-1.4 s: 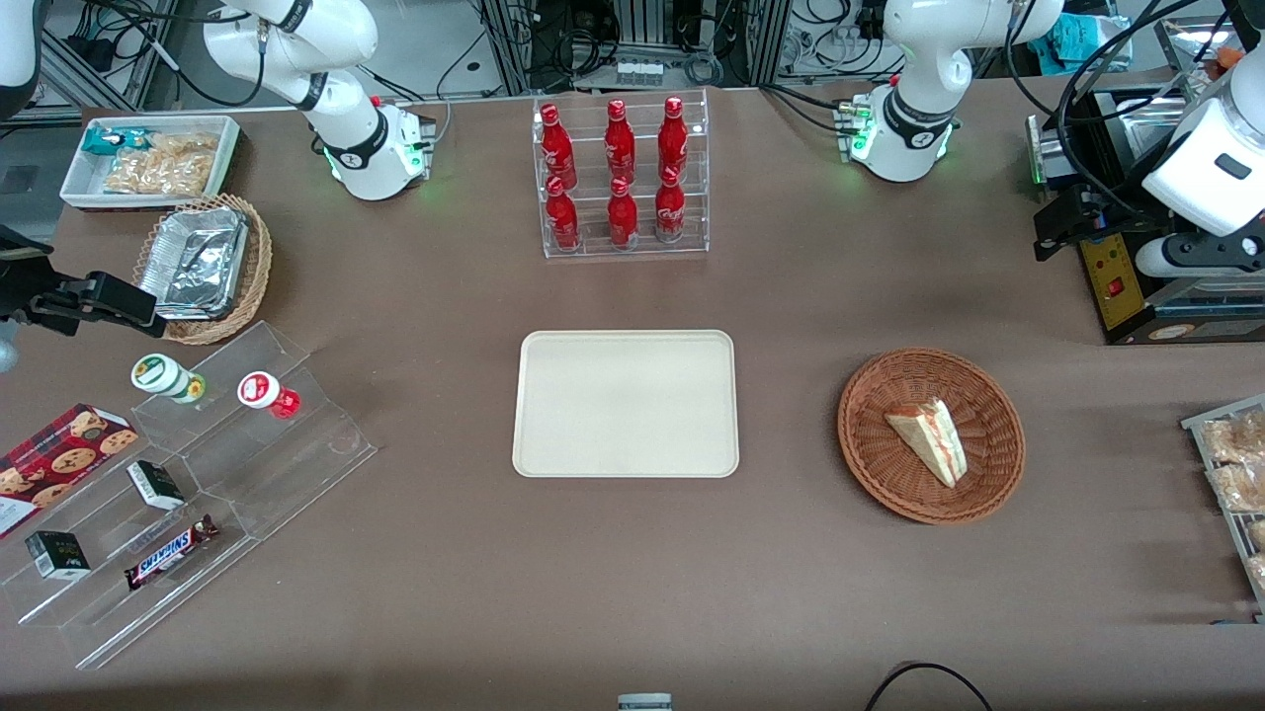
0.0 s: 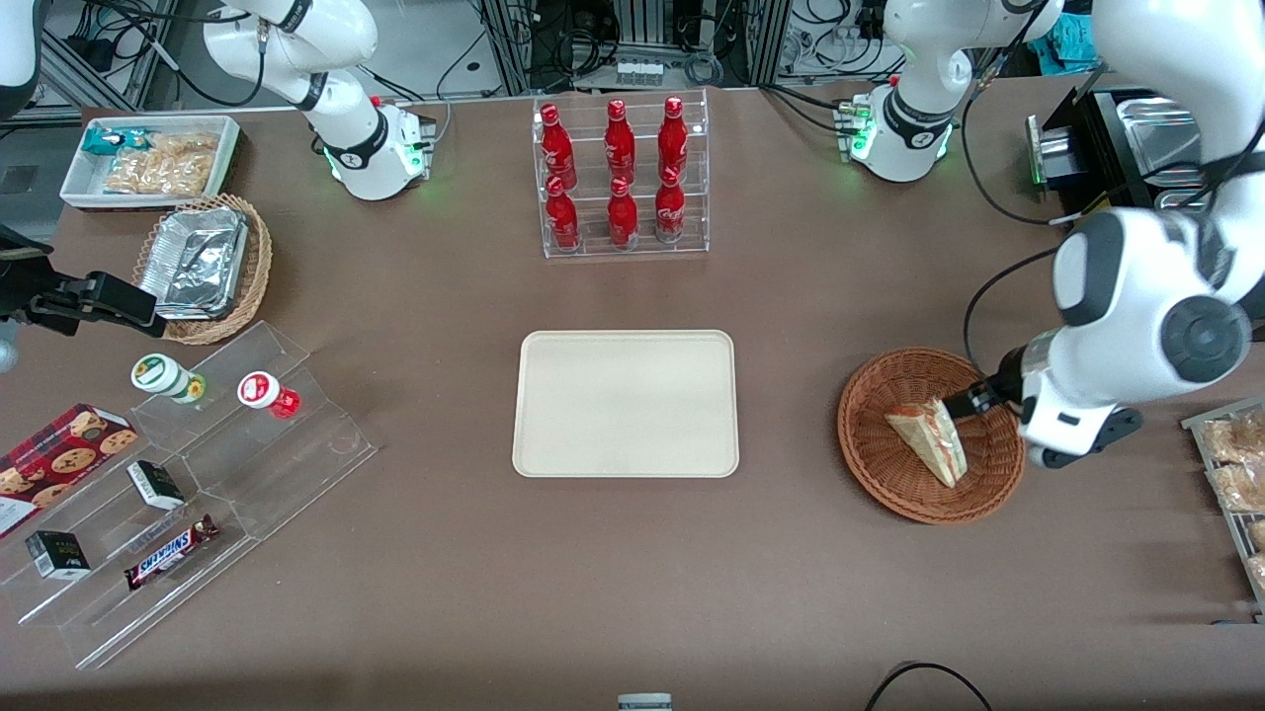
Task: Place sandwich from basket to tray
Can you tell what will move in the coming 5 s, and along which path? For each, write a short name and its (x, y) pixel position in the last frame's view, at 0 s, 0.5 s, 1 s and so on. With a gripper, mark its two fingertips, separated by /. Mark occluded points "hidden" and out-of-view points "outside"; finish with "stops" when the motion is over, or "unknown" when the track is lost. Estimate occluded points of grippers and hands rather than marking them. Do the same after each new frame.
triangular sandwich: (929, 438) (929, 438) (929, 438) (899, 434) (849, 427) (746, 415) (643, 406) (625, 399) stops
gripper: (950, 405)/(1003, 377) (918, 441)/(957, 406) (911, 440)/(948, 405) (920, 435)/(934, 421) (888, 417)/(905, 407) (729, 382)/(749, 378) (637, 385)/(656, 383) (619, 380)/(639, 379) (608, 380)/(654, 378) (739, 383)/(805, 375) (924, 348)/(993, 341)

